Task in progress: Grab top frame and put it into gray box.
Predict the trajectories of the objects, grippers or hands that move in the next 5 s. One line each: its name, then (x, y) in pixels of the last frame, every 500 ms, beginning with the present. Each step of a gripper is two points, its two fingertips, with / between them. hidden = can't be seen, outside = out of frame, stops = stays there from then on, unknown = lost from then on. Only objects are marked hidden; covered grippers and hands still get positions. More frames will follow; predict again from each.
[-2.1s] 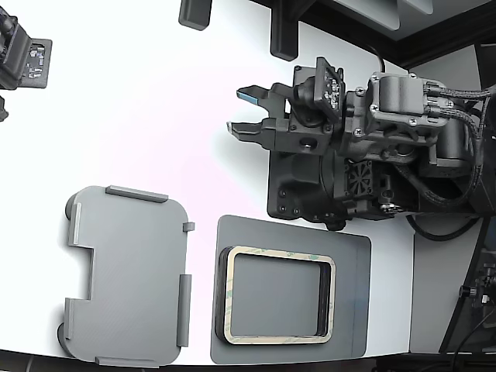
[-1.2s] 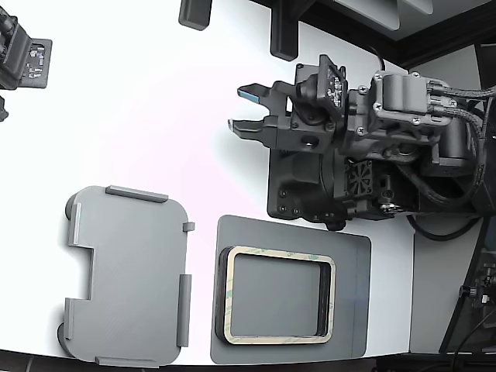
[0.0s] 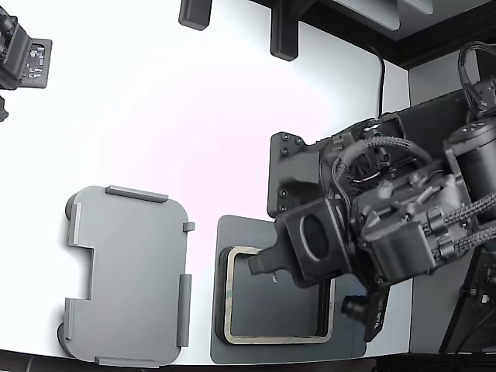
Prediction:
tan rectangular frame: (280, 296) (280, 296) (280, 296) (280, 296) (280, 296) (280, 296) (280, 296) (280, 296) (280, 296) (281, 297) (287, 305)
black robot gripper: (250, 265)/(271, 271) (287, 326)/(310, 302) (325, 350)/(329, 323) (315, 353)/(314, 327) (310, 353)/(310, 329) (307, 353)/(308, 331) (305, 352)/(306, 332) (303, 348)/(303, 333) (301, 346)/(302, 333) (302, 346)/(302, 336) (307, 354)/(307, 347)

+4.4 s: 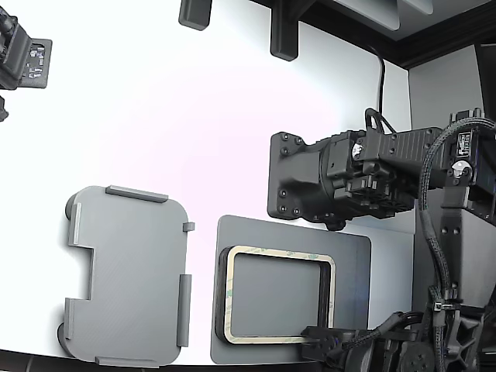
tan rectangular frame: (280, 296) (286, 303) (292, 310) (300, 323) (266, 319) (216, 308) (151, 300) (121, 295) (131, 284) (131, 276) (132, 276)
black robot gripper: (301, 344)/(301, 334) (306, 353)/(306, 345) (311, 361)/(311, 355) (311, 370)/(311, 367) (266, 328)/(267, 322) (209, 269)/(210, 257) (168, 234)/(165, 239) (164, 245)/(160, 251) (177, 250)/(174, 257) (178, 240)/(175, 247) (179, 240)/(176, 247)

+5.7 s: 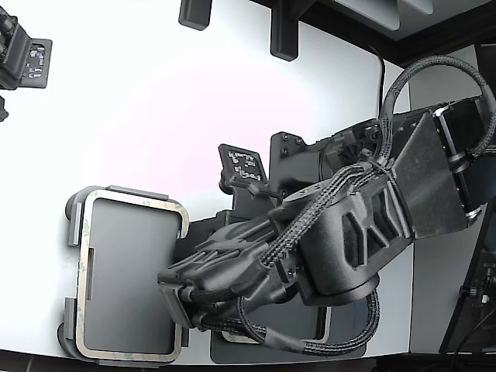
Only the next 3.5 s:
black robot gripper: (178, 239)/(175, 246) (177, 240)/(174, 247) (176, 240)/(172, 247) (174, 238)/(167, 246) (174, 206)/(155, 215) (195, 95)/(174, 114) (228, 81)/(221, 115) (234, 98)/(226, 134)

